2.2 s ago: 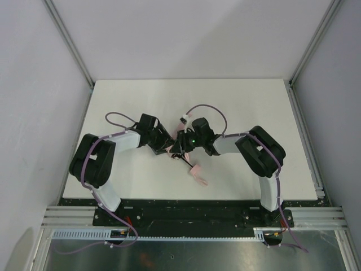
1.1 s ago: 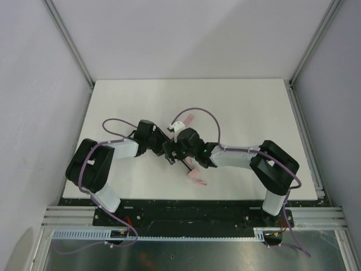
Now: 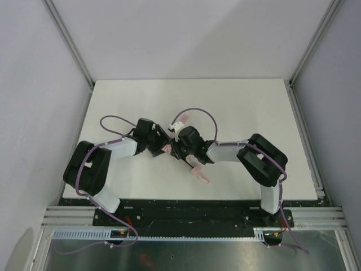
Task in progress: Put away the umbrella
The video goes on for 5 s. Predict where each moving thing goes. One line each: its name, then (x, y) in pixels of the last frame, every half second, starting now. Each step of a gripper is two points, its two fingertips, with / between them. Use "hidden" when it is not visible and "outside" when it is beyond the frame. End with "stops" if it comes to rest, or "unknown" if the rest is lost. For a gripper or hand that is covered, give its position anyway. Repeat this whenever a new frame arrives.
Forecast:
pink and black folding umbrella: (180, 151) (179, 152) (179, 149) (178, 145) (179, 143) (179, 144) (182, 145) (188, 148) (189, 154) (189, 162) (189, 164)
robot's left gripper: (164, 151)/(173, 142) (167, 151)/(174, 144) (170, 150)/(174, 146) (175, 137)/(179, 136) (181, 134)/(183, 137) (182, 134)/(183, 138) (182, 134)/(183, 136) (188, 139)/(190, 140) (192, 148)/(195, 146) (186, 155)/(190, 152) (182, 158)/(186, 154)
robot's right gripper: (173, 152)/(177, 149) (172, 153)/(175, 153) (173, 153)/(178, 154) (189, 131)/(197, 132) (194, 125)/(198, 136) (183, 121)/(179, 135) (195, 128)/(195, 128) (199, 122)/(199, 122) (189, 139)/(189, 139) (185, 148)/(185, 148) (183, 153)/(183, 153)

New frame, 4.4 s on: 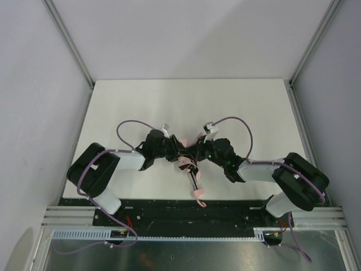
pink and black folding umbrella: (190, 161) (189, 164) (188, 167) (189, 167) (190, 165) (191, 148) (192, 118) (189, 125) (189, 126) (191, 120) (189, 129)
robot's left gripper: (186, 155)/(190, 152) (182, 158)/(186, 155) (180, 161)/(185, 156) (182, 162)/(187, 158) (185, 160)/(189, 156) (193, 131)/(196, 129) (190, 101)/(192, 101) (190, 115)/(189, 119) (188, 125)/(185, 131) (187, 120)/(186, 123) (190, 109)/(193, 106)
robot's right gripper: (186, 148)/(186, 148) (184, 152)/(184, 152) (180, 153)/(180, 153) (182, 160)/(182, 160) (180, 163)/(180, 163) (168, 161)/(169, 160) (181, 150)/(185, 140) (206, 111)/(211, 105) (196, 141)/(192, 128) (198, 127)/(211, 119) (213, 120)/(231, 118)

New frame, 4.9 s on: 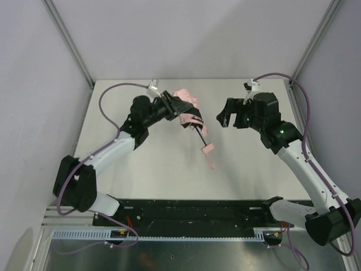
pink and black folding umbrella: (192, 116) (182, 160) (182, 166) (184, 164) (186, 161) (186, 159) stops
robot's left gripper: (189, 107)/(192, 105) (174, 151)/(178, 147) (172, 158)/(176, 154) (173, 159)/(177, 154) (171, 158)/(176, 151) (158, 165)/(165, 150) (151, 145)/(158, 132) (154, 148)/(164, 134) (166, 157)/(174, 148) (168, 154)/(173, 149) (168, 153)/(174, 147)
robot's right gripper: (218, 117)/(236, 116) (188, 151)/(204, 141) (168, 168)/(179, 153) (172, 166)/(179, 155) (174, 159)/(177, 155) (174, 157)/(177, 153) stops

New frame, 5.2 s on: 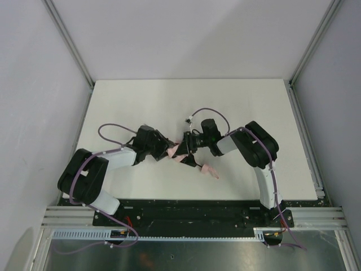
pink and black folding umbrella: (187, 158) (188, 157) (188, 156) (188, 156) (188, 155) (188, 153) stops
robot's left gripper: (168, 154)/(175, 146) (170, 152)/(174, 147) (174, 151)/(178, 146) (174, 150)/(178, 145) (174, 150)/(178, 145) (172, 147)/(176, 143) (164, 148)/(172, 139) (158, 146)/(166, 133) (167, 151)/(174, 137) (170, 149)/(176, 138) (172, 146)/(177, 139)
robot's right gripper: (174, 154)/(175, 154) (174, 153)/(176, 153) (179, 154)/(188, 151) (172, 159)/(183, 146) (175, 156)/(181, 142) (177, 148)/(179, 145) stops

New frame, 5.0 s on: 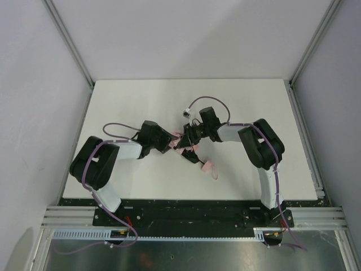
robot's left gripper: (172, 146)/(177, 139) (172, 145)/(177, 139) (172, 145)/(177, 139) (172, 146)/(177, 139) (171, 145)/(175, 139) (159, 147)/(168, 136) (159, 151)/(168, 138) (168, 151)/(175, 140) (172, 147)/(174, 143) (171, 148)/(174, 144) (170, 151)/(172, 147)
robot's right gripper: (179, 147)/(180, 146) (181, 148)/(190, 143) (172, 152)/(183, 139) (174, 150)/(183, 139) (175, 148)/(180, 143) (172, 150)/(177, 146) (174, 150)/(177, 148) (175, 154)/(177, 153) (176, 153)/(179, 152) (173, 153)/(182, 145) (177, 156)/(180, 152)

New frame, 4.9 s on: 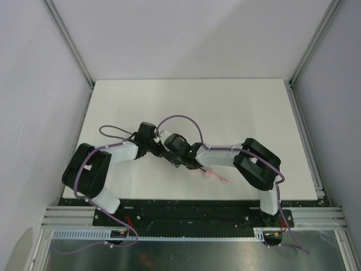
pink and black folding umbrella: (188, 158) (188, 158) (188, 157) (188, 157) (186, 151) (183, 144) (183, 120) (182, 104) (182, 100) (181, 102) (180, 104)
robot's left gripper: (170, 151)/(173, 147) (164, 154)/(171, 143) (163, 153)/(169, 141) (168, 146)/(169, 145) (169, 146)/(170, 145) (168, 131)/(169, 129) (166, 104)/(166, 103) (161, 83)/(160, 83) (160, 82)/(159, 82) (159, 84)/(158, 84) (159, 87)/(158, 87)
robot's right gripper: (175, 159)/(182, 150) (175, 155)/(178, 151) (174, 154)/(177, 150) (174, 154)/(178, 150) (175, 157)/(180, 151) (187, 134)/(199, 132) (211, 111)/(220, 121) (198, 117)/(201, 132) (173, 117)/(168, 133) (166, 122)/(160, 134) (163, 121)/(159, 129)

